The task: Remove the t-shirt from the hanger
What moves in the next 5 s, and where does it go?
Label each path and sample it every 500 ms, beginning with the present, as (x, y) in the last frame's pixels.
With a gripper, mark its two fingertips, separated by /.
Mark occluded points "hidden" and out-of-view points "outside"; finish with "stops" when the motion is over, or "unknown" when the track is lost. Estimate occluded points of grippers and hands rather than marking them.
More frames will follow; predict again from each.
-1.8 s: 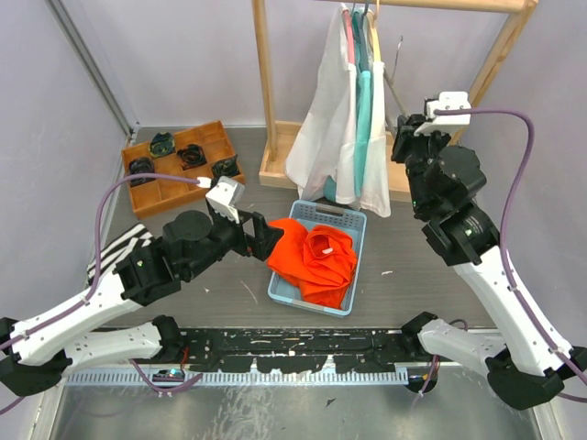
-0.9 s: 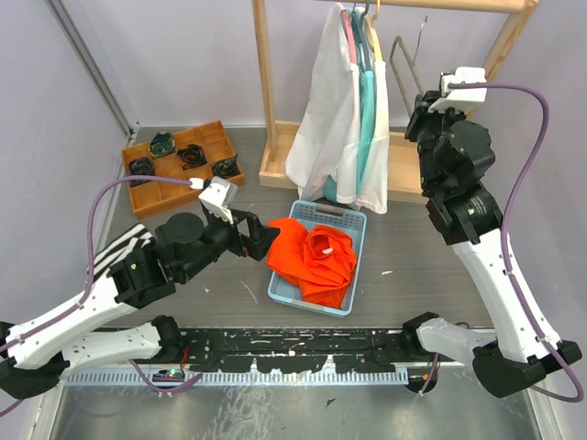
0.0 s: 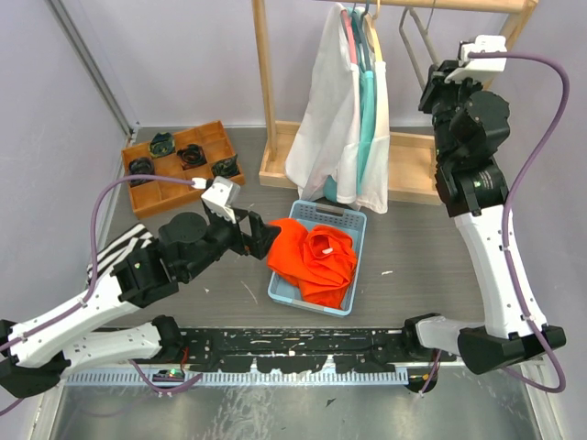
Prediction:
gray hanger: (420, 49) (429, 48) (434, 51) (435, 54) (437, 54) stops
robot's right gripper: (435, 67)/(438, 67) (444, 68)/(447, 68) (442, 83)/(468, 88) (434, 79)/(461, 81) (400, 66)/(424, 66) (375, 55)/(397, 56) (371, 65)/(392, 66) (375, 67)/(394, 68) (378, 70)/(396, 71) (376, 73)/(392, 73) (376, 75)/(383, 75)

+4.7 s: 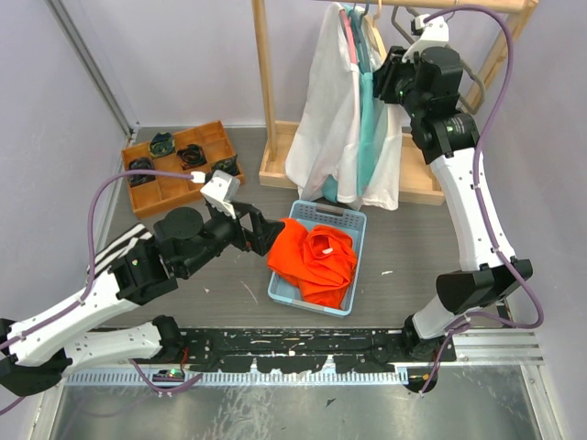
gray hanger: (440, 55) (440, 54) (448, 53) (463, 57) (479, 57) hidden (466, 240) (468, 275) stops
cream hanger: (379, 48) (381, 46) (396, 48) (410, 61) (437, 66) (503, 42) (543, 33) (551, 28) (515, 35) (461, 45) (401, 79)
white printed t-shirt: (382, 134) (382, 131) (388, 124) (392, 135) (408, 136) (439, 124) (460, 132) (473, 133) (447, 133) (415, 142) (389, 163)
robot's left gripper: (253, 207)/(284, 222) (258, 208)/(288, 223) (261, 206)/(291, 221) (264, 202)/(294, 217) (264, 195)/(295, 209) (250, 195)/(281, 209) (234, 196)/(265, 209) (234, 196)/(265, 209) (234, 196)/(265, 209) (235, 200)/(266, 212) (234, 201)/(266, 213)
robot's right gripper: (375, 75)/(386, 76) (376, 75)/(383, 75) (390, 69)/(397, 70) (404, 107)/(411, 107) (431, 123)/(439, 123) (471, 109)/(480, 107) (486, 103)/(494, 101) (488, 104)/(495, 101) (465, 110)/(472, 107) (434, 119)/(439, 114) (399, 162)/(403, 158)

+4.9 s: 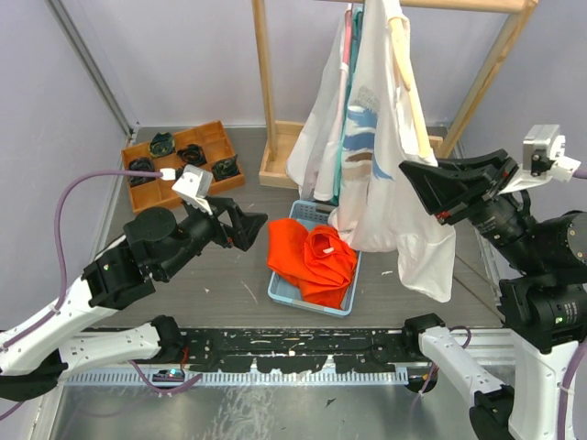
cream hanger: (405, 73) (368, 123) (351, 144) (351, 150) (355, 154) (358, 158) (358, 159) (358, 159) (354, 156) (350, 159) (349, 159)
white printed t-shirt: (391, 160) (376, 183) (364, 195) (362, 198) (363, 200) (363, 202) (364, 203) (364, 203) (360, 202) (356, 203) (356, 205)
robot's left gripper: (234, 201)/(266, 214) (229, 201)/(260, 214) (222, 203)/(254, 215) (255, 172)/(289, 186) (295, 137)/(331, 154) (308, 133)/(344, 150) (321, 131)/(346, 142) (340, 141)/(340, 141) (339, 165)/(339, 165) (342, 186)/(344, 188) (319, 174)/(341, 203)
robot's right gripper: (403, 156)/(407, 152) (388, 202)/(391, 197) (373, 210)/(376, 206) (373, 213)/(376, 209) (375, 217)/(378, 213) (375, 218)/(378, 214) (374, 221)/(377, 217) (375, 220)/(378, 216) (371, 216)/(374, 212) (366, 216)/(369, 212) (366, 217)/(368, 214)

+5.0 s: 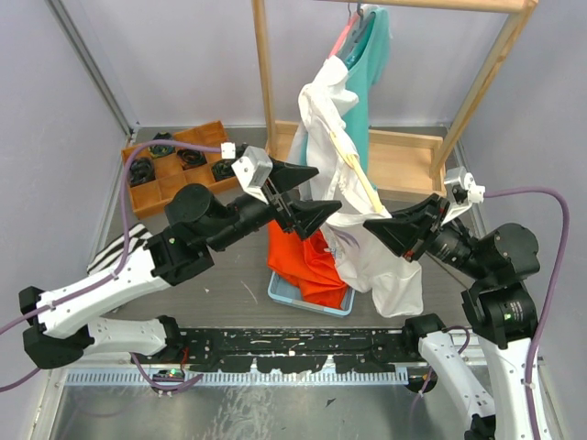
cream hanger: (349, 159) (351, 157) (353, 157) (355, 159) (356, 159) (358, 160) (351, 161) (334, 158) (306, 155) (294, 154) (285, 154)
white printed t-shirt: (356, 205) (355, 205) (357, 207) (358, 209) (359, 209) (358, 209) (351, 206) (341, 200) (325, 203) (316, 202) (306, 204)
robot's left gripper: (320, 172)/(341, 201) (334, 159)/(358, 193) (348, 157)/(371, 188) (350, 150)/(372, 178) (362, 156)/(370, 166) (366, 160)/(366, 160) (349, 148)/(349, 148) (327, 129)/(327, 129) (280, 113)/(280, 113) (266, 112)/(266, 112) (251, 108)/(251, 108)
robot's right gripper: (366, 217)/(368, 214) (365, 217)/(367, 214) (366, 219)/(369, 217) (368, 224)/(370, 221) (368, 225)/(370, 223) (368, 228)/(373, 222) (376, 233)/(389, 219) (380, 246)/(396, 232) (377, 250)/(389, 241) (379, 243)/(379, 243) (374, 243)/(374, 243)

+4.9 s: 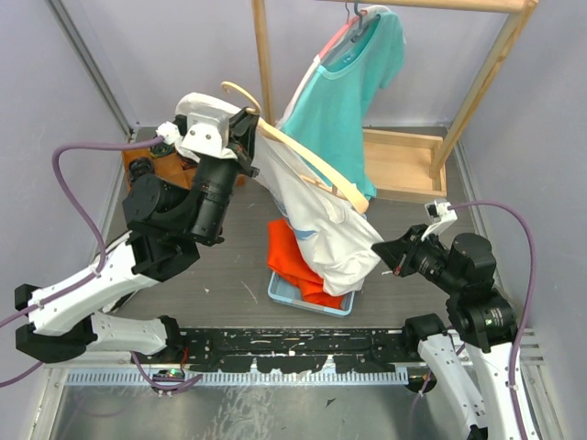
cream hanger: (285, 153) (286, 159) (287, 185) (298, 192) (307, 196) (308, 196) (307, 195) (303, 200) (301, 186) (305, 181) (305, 181)
white printed t-shirt: (307, 203) (299, 204) (295, 222) (294, 225) (297, 225) (297, 225) (297, 225) (295, 226) (294, 220) stops
robot's left gripper: (251, 109)/(251, 109) (256, 114)/(256, 114) (270, 144)/(270, 144) (297, 158)/(297, 158) (311, 161)/(311, 161) (312, 162)/(312, 162) (309, 160)/(309, 160) (304, 165)/(304, 165) (302, 152)/(302, 152) (308, 144)/(308, 144) (307, 144)/(307, 144)
robot's right gripper: (375, 244)/(375, 244) (373, 239)/(385, 237) (386, 216)/(402, 210) (373, 198)/(389, 188) (370, 185)/(386, 177) (372, 156)/(389, 151) (355, 135)/(377, 135) (352, 156)/(374, 151) (338, 173)/(357, 164) (314, 188)/(331, 176) (316, 183)/(322, 179)

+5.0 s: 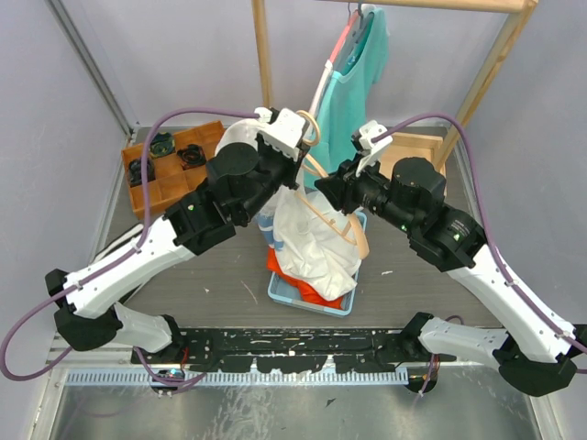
cream hanger: (305, 181) (304, 181) (304, 180) (304, 181) (305, 180) (310, 180) (340, 174) (372, 162) (386, 153) (411, 144) (424, 143)
white printed t-shirt: (296, 217) (296, 217) (296, 217) (296, 219) (297, 219) (298, 219) (297, 219) (294, 213) (283, 203) (287, 212) (305, 229)
robot's left gripper: (307, 144)/(307, 144) (294, 139)/(308, 147) (254, 151)/(277, 163) (275, 162)/(297, 174) (272, 156)/(286, 163) (275, 154)/(275, 154) (241, 125)/(241, 125) (240, 130)/(240, 130) (234, 116)/(234, 116) (270, 126)/(270, 126) (322, 153)/(322, 153)
robot's right gripper: (316, 182)/(321, 178) (314, 181)/(319, 178) (315, 180)/(319, 176) (314, 181)/(319, 178) (316, 181)/(320, 178) (319, 181)/(323, 178) (345, 185)/(350, 181) (388, 179)/(393, 176) (398, 161)/(404, 160) (421, 152)/(428, 152) (430, 151)/(436, 151)

